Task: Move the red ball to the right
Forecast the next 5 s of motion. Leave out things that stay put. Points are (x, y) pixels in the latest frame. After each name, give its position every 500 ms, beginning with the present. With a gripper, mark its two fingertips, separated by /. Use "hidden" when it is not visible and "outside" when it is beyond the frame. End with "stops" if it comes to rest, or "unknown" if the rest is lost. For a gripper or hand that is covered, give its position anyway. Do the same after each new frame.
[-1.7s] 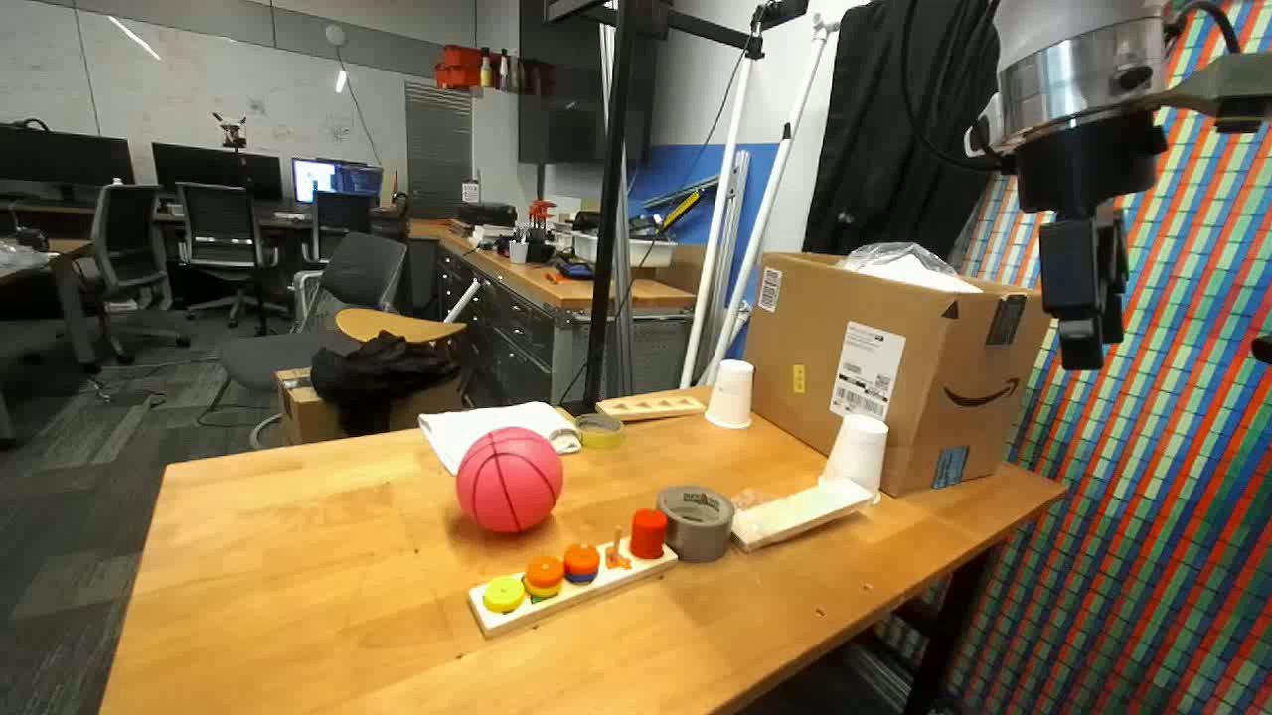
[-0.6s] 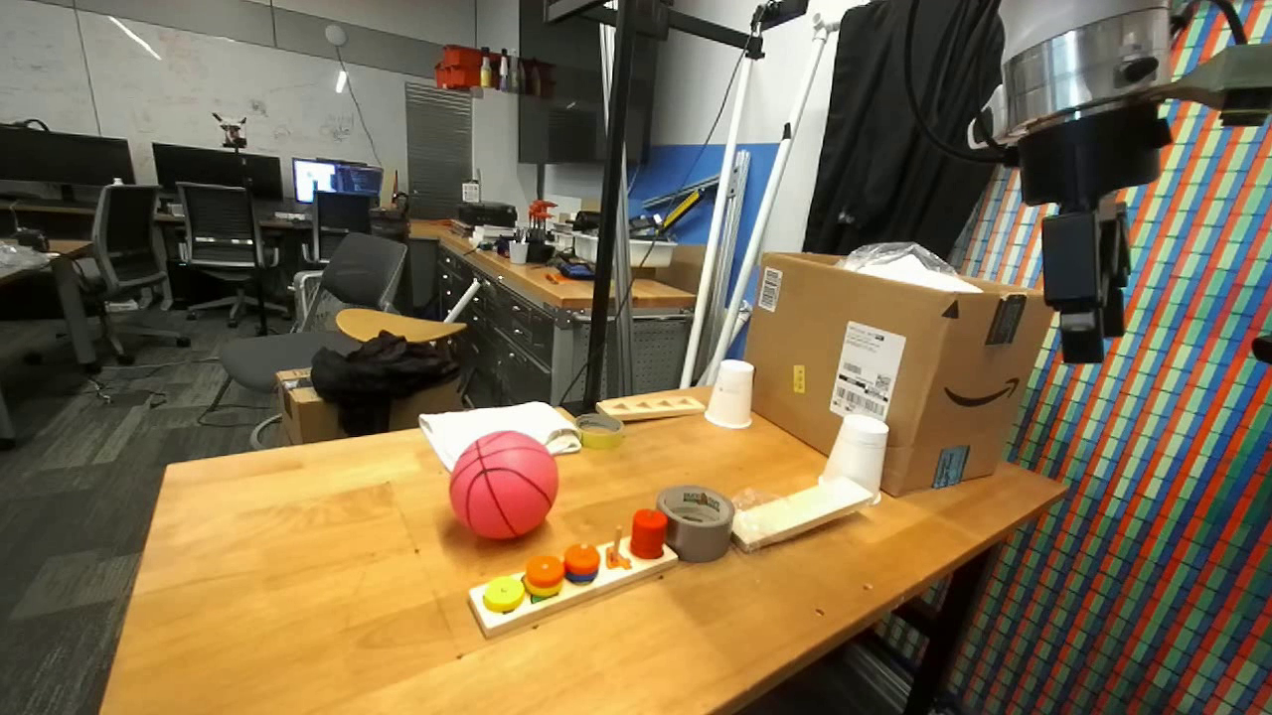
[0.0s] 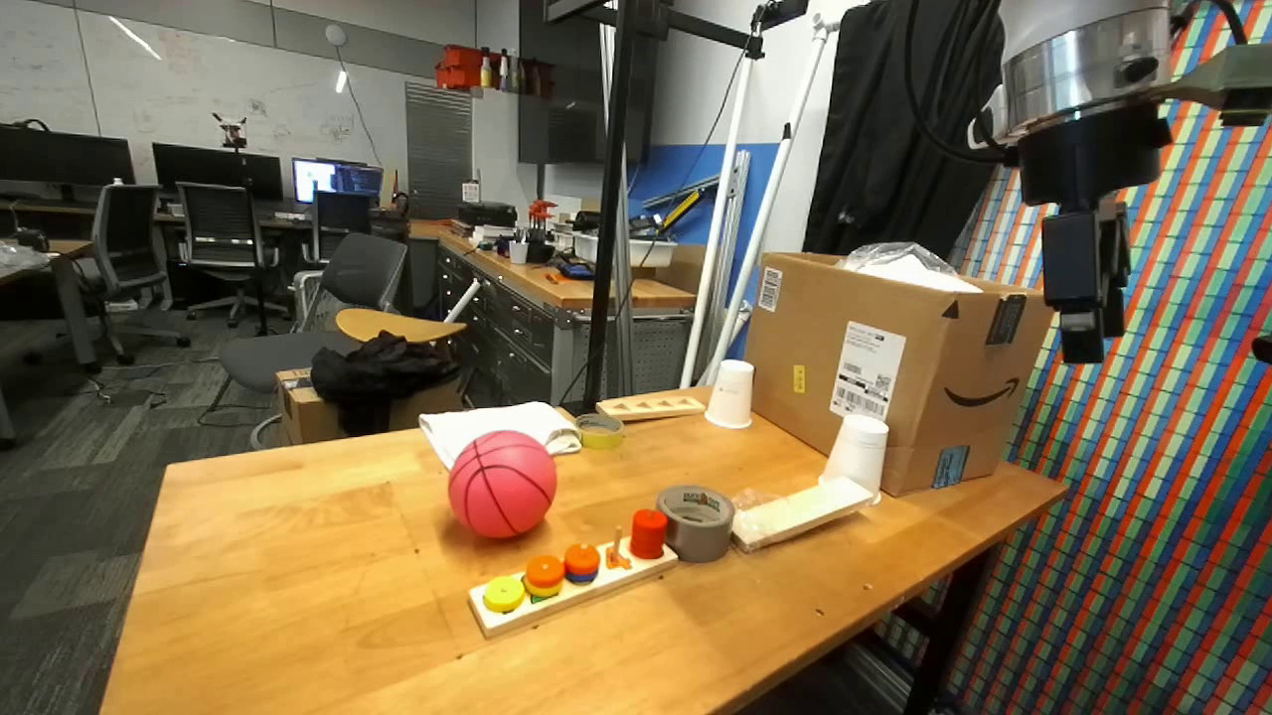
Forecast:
gripper: (1107, 335)/(1085, 361) (1106, 336)/(1085, 361) (1058, 344)/(1036, 369) (939, 328)/(904, 340) (801, 297)/(748, 313) (675, 322)/(597, 350) (597, 319)/(513, 355) (537, 337)/(450, 371) (465, 366)/(366, 401) (431, 398)/(327, 432) (431, 419)/(335, 451)

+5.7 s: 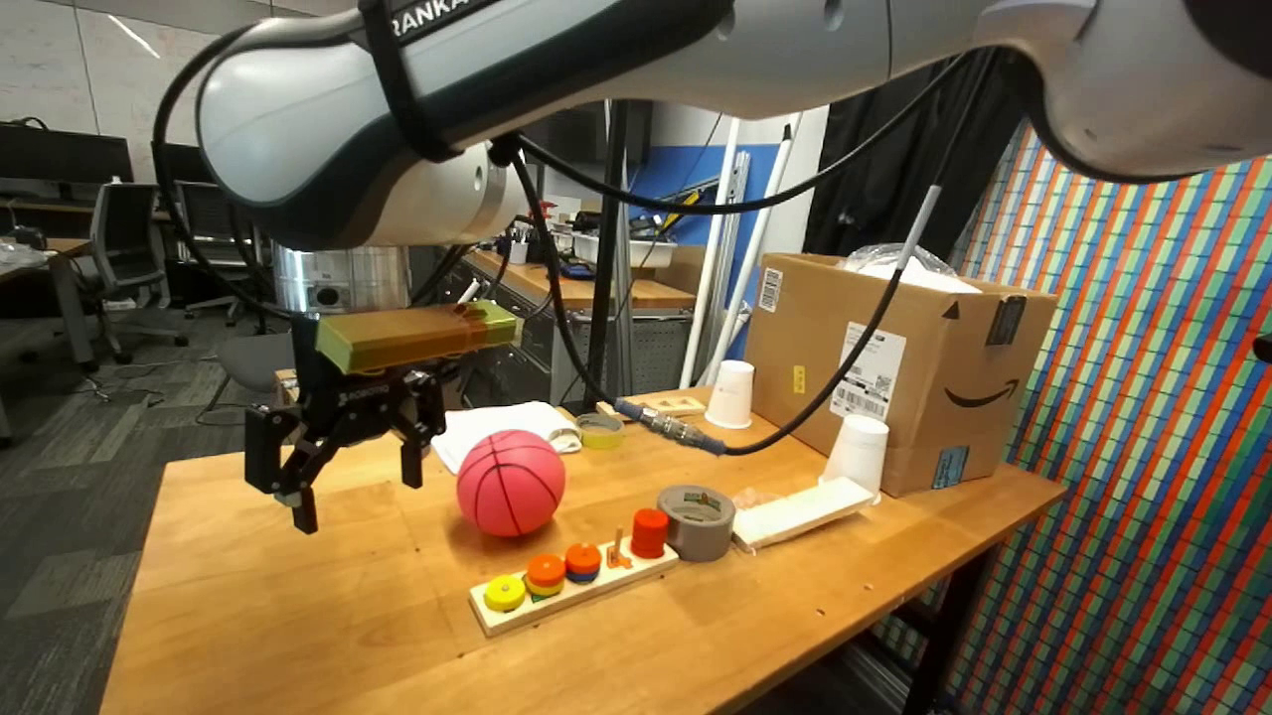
pinkish-red basketball: (509, 483) (510, 483) (544, 469) (612, 445) (662, 423) (702, 402) (710, 405) (693, 417) (672, 414) (670, 408) (688, 404)
gripper: (410, 481)/(313, 522) (439, 489)/(353, 525) (508, 466)/(437, 491) (671, 363)/(619, 383) (703, 312)/(648, 332) (662, 337)/(595, 362) (661, 374)/(593, 404) (654, 374)/(587, 404) (621, 378)/(555, 407) (572, 380)/(512, 403) (574, 374)/(523, 397)

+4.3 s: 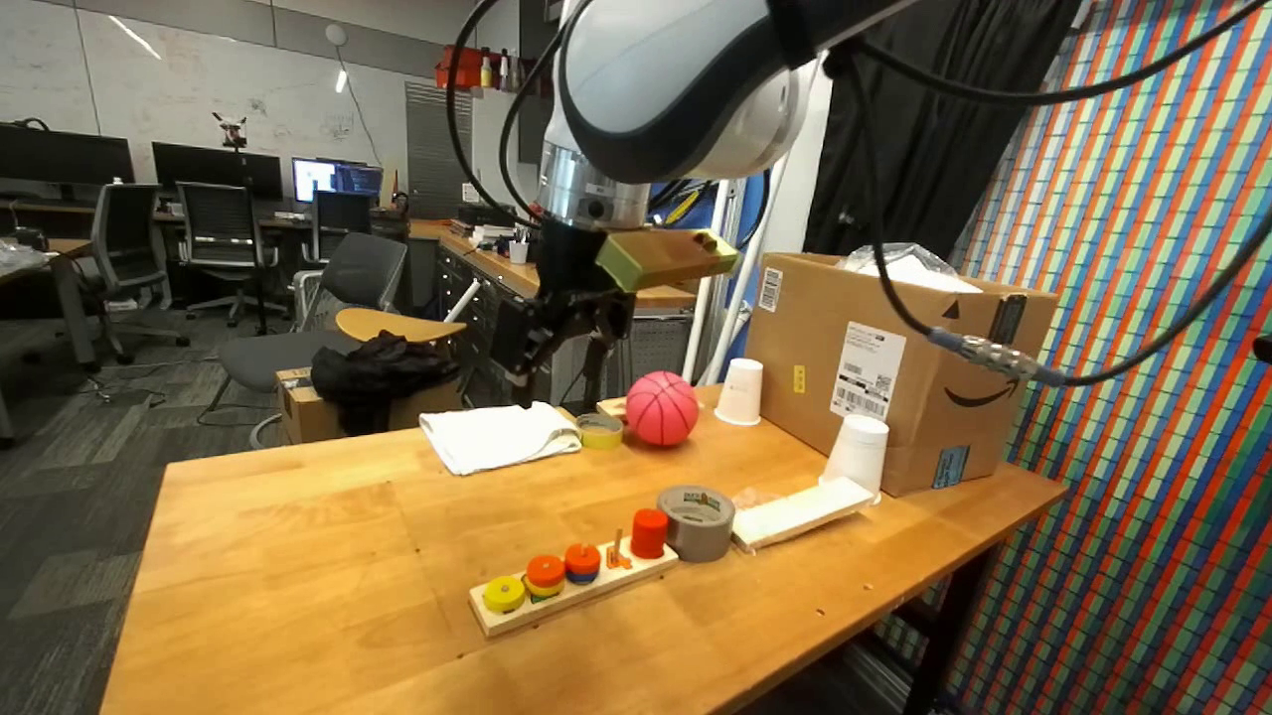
pinkish-red basketball: (662, 409) (680, 406) (696, 403) (693, 402) (675, 403) (672, 403) (678, 401) (691, 401) (688, 403) (695, 403) (725, 403)
gripper: (590, 377)/(525, 402) (566, 380)/(510, 403) (592, 377)/(545, 401) (627, 380)/(583, 404) (651, 373)/(608, 395) (638, 376)/(594, 398) (636, 379)/(593, 400) (645, 385)/(603, 405) (665, 393)/(623, 412) (680, 387)/(638, 405) (736, 377)/(696, 395)

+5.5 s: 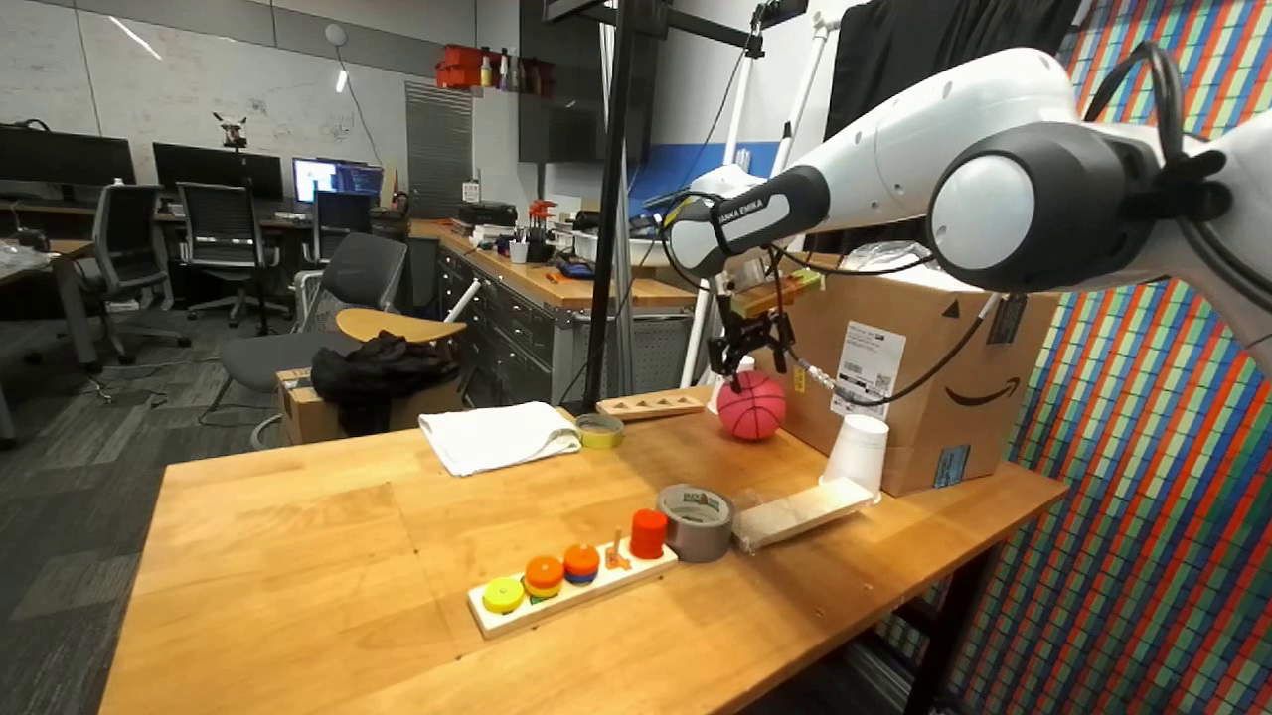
pinkish-red basketball: (751, 405) (757, 417) (747, 439) (742, 440) (750, 427) (753, 416) (747, 428) stops
gripper: (782, 373)/(741, 392) (781, 336)/(742, 362) (741, 328)/(702, 360) (706, 362)/(666, 401) (693, 385)/(650, 429) (706, 376)/(664, 422) (703, 395)/(663, 438) (684, 412)/(643, 441) (683, 403)/(658, 429) (656, 400)/(653, 420) (643, 398)/(668, 413)

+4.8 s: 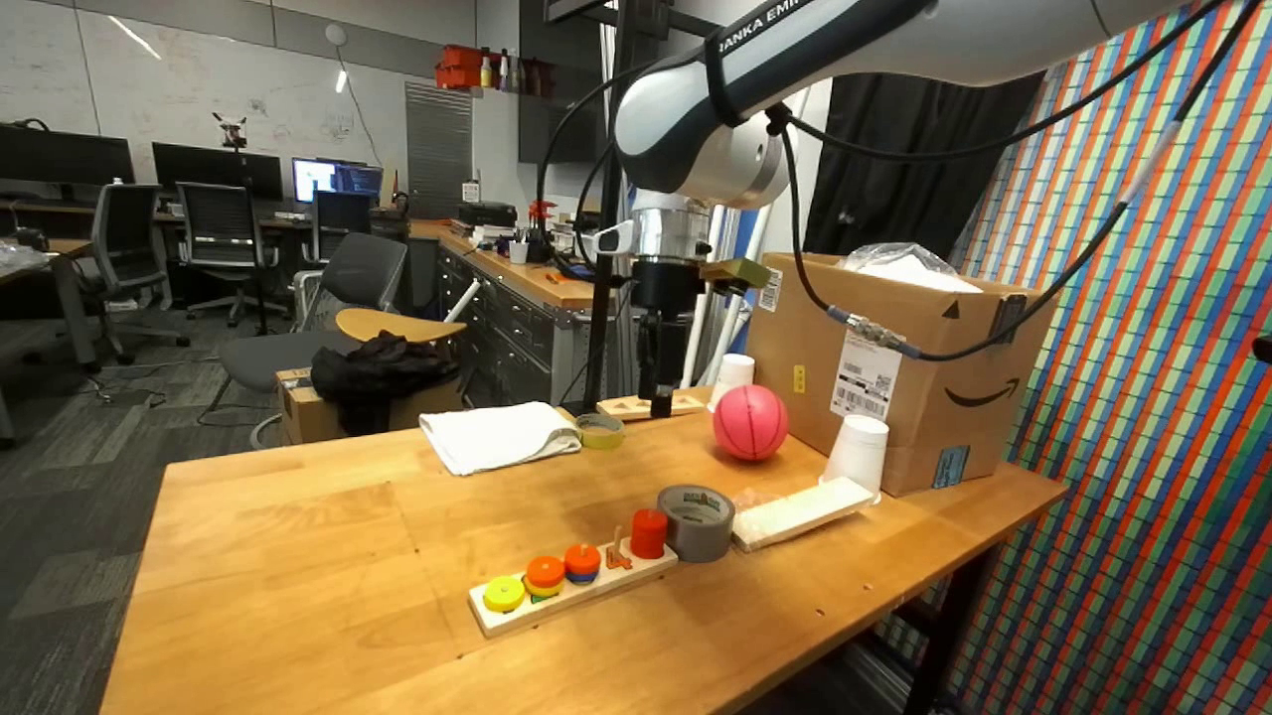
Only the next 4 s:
pinkish-red basketball: (749, 423) (747, 428) (745, 431) (748, 425) (749, 426) (754, 430) (782, 425) stops
gripper: (649, 399)/(662, 416) (639, 401)/(675, 410) (650, 390)/(667, 401) (670, 396)/(677, 409) (679, 417)/(682, 431) (714, 433)/(716, 449) (766, 405)/(770, 427) (809, 361)/(814, 388) (799, 356)/(804, 384)

